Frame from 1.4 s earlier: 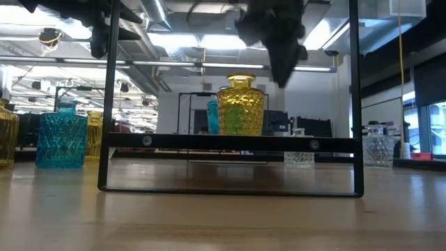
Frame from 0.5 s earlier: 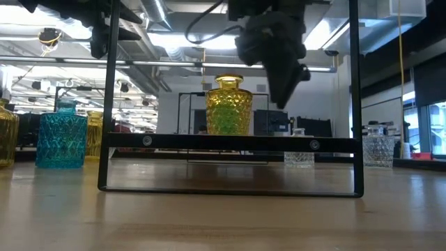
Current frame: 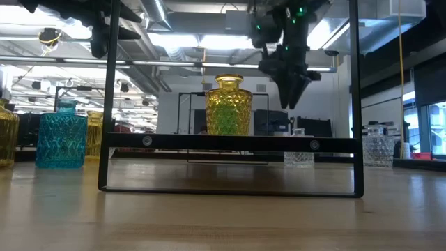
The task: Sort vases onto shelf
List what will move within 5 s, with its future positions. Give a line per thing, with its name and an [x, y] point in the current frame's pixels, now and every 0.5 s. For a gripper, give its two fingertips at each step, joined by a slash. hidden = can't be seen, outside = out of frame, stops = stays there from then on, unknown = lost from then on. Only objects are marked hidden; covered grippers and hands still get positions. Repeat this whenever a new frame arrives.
clear square glass vase: [299, 149] [297, 149] [294, 149] [304, 147] [309, 137] [292, 128] [287, 104] [286, 76] [286, 47] [263, 51] [234, 64]
black metal shelf: [231, 109] [231, 109] [231, 109] [227, 110] [225, 110] [225, 110] stops
robot's left gripper: [141, 37]/[142, 22] [142, 39]/[143, 26] [142, 41]/[144, 28] stops
robot's right gripper: [286, 107]/[291, 107] [294, 117]/[298, 117] [297, 132]/[301, 131] [303, 133]/[303, 133] [309, 116]/[309, 116] [291, 106]/[291, 106] [281, 105]/[281, 105] [295, 98]/[295, 98] [291, 33]/[291, 33] outside [229, 16]/[229, 16]

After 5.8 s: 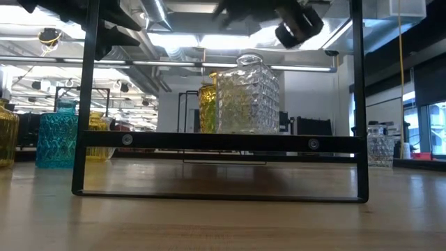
clear square glass vase: [248, 98] [248, 98] [242, 97] [233, 96] [223, 96] stops
robot's left gripper: [140, 44]/[141, 31] [140, 44]/[141, 32] [139, 45]/[141, 32] [139, 45]/[140, 33] [139, 46]/[140, 33] [136, 39]/[137, 24] [138, 51]/[141, 35] [172, 114]/[181, 102] [185, 129]/[195, 116] [187, 125]/[197, 110] [188, 125]/[199, 112]
robot's right gripper: [223, 27]/[223, 27] [307, 74]/[307, 74] [296, 112]/[296, 112] [268, 103]/[268, 103] [250, 94]/[250, 94] [251, 71]/[251, 71] [310, 53]/[310, 53] [287, 94]/[287, 94] [274, 102]/[274, 102] [267, 99]/[267, 99] [247, 120]/[247, 120]

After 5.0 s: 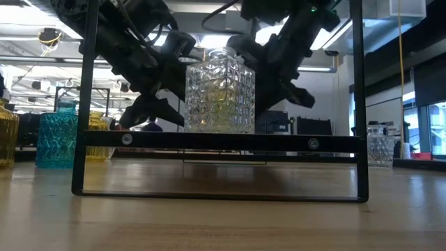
clear textured glass vase: [378, 147] [378, 147] [378, 147] [378, 147] [378, 147] [378, 147] [377, 147] [370, 144] [334, 124] [288, 95] [274, 105]
robot's left gripper: [188, 125]/[199, 112] [192, 120]/[201, 106] [190, 122]/[200, 108] [175, 112]/[184, 100] [172, 100]/[179, 87] [171, 99]/[178, 86] [171, 100]/[178, 86] [170, 100]/[176, 87] [169, 101]/[176, 88] [168, 102]/[175, 89] [151, 112]/[158, 100]
robot's right gripper: [247, 120]/[247, 120] [242, 118]/[242, 118] [248, 119]/[248, 119] [311, 97]/[311, 97] [340, 104]/[353, 102] [354, 107]/[371, 104] [360, 124]/[374, 123] [365, 137]/[368, 137] [336, 104]/[337, 104] [283, 83]/[284, 83] [260, 104]/[261, 104]

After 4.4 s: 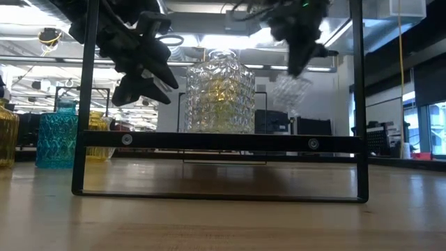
clear textured glass vase: [291, 93] [277, 103] [263, 113] [255, 119] [257, 119] [258, 118] [258, 119] [259, 119] [259, 119] [256, 119] [252, 119]
robot's left gripper: [169, 101]/[176, 88] [152, 112]/[160, 100] [151, 112]/[158, 99] [151, 112]/[158, 99] [151, 112]/[158, 99] [151, 112]/[158, 99] [151, 112]/[159, 100] [151, 112]/[159, 100] [151, 112]/[159, 100] [151, 112]/[159, 100] [158, 94]/[165, 81]
robot's right gripper: [293, 76]/[293, 76] [262, 103]/[262, 103] [250, 101]/[255, 103] [251, 101]/[255, 104] [251, 101]/[257, 104] [252, 101]/[258, 104] [251, 100]/[256, 103] [250, 92]/[256, 96] [276, 96]/[283, 98] [274, 111]/[282, 112] [293, 103]/[299, 102]

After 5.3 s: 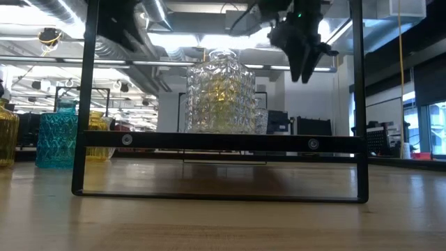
clear textured glass vase: [105, 140] [105, 140] [105, 140] [105, 140] [117, 131] [147, 99] [174, 91] [190, 111] [195, 114] stops
robot's left gripper: [135, 52]/[142, 46] [102, 83]/[109, 83] [107, 109]/[114, 110] [108, 123]/[115, 124] [114, 119]/[115, 119] [148, 48]/[148, 47] [167, 76]/[167, 76] [184, 93]/[184, 93] [190, 96]/[190, 96] stops
robot's right gripper: [297, 82]/[304, 83] [289, 74]/[297, 76] [289, 70]/[296, 73] [288, 70]/[296, 73] [288, 70]/[296, 73] [283, 69]/[291, 72] [288, 68]/[296, 72] [300, 65]/[307, 68] stops

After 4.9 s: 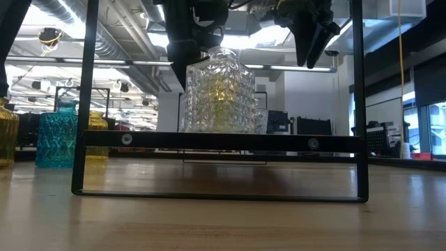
robot's left gripper: [190, 96]/[190, 96] [190, 96]/[190, 96] [204, 75]/[205, 75] [173, 84]/[175, 79] [178, 116]/[184, 112] [181, 116]/[187, 113] [143, 69]/[147, 63] [118, 21]/[118, 11] [106, 58]/[106, 47] [107, 62]/[108, 51] [111, 63]/[111, 52]
robot's right gripper: [302, 66]/[310, 68] [302, 66]/[309, 68] [301, 66]/[309, 68] [301, 66]/[309, 68] [302, 66]/[310, 68] [306, 67]/[313, 68] [337, 52]/[340, 57] outside outside outside outside

